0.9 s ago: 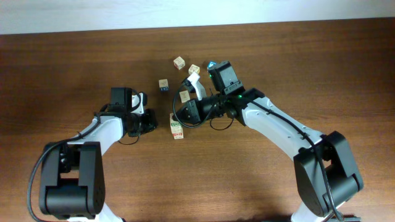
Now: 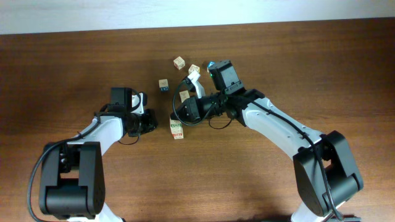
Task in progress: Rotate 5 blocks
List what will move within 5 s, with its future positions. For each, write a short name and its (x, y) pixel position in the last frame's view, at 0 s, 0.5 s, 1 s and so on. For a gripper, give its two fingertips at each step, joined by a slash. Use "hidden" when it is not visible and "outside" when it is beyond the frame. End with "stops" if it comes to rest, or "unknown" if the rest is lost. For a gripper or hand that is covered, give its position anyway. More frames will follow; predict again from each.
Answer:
robot's left gripper: (157, 123)/(157, 123) (127, 106)/(127, 106) (76, 111)/(112, 103) (72, 112)/(110, 103) (72, 112)/(110, 103) (72, 112)/(110, 103) (72, 112)/(110, 103) (72, 112)/(110, 103) (72, 112)/(110, 104) (70, 102)/(110, 100) (81, 134)/(119, 132)
robot's right gripper: (172, 118)/(172, 118) (200, 99)/(204, 99) (238, 96)/(267, 87) (272, 114)/(313, 101) (289, 98)/(334, 86) (283, 126)/(321, 113) (262, 140)/(293, 126) stops

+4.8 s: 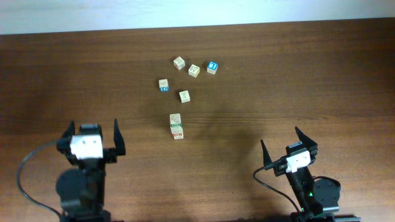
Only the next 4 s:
robot's left gripper: (75, 122)/(114, 121) (87, 142)/(123, 141) stops

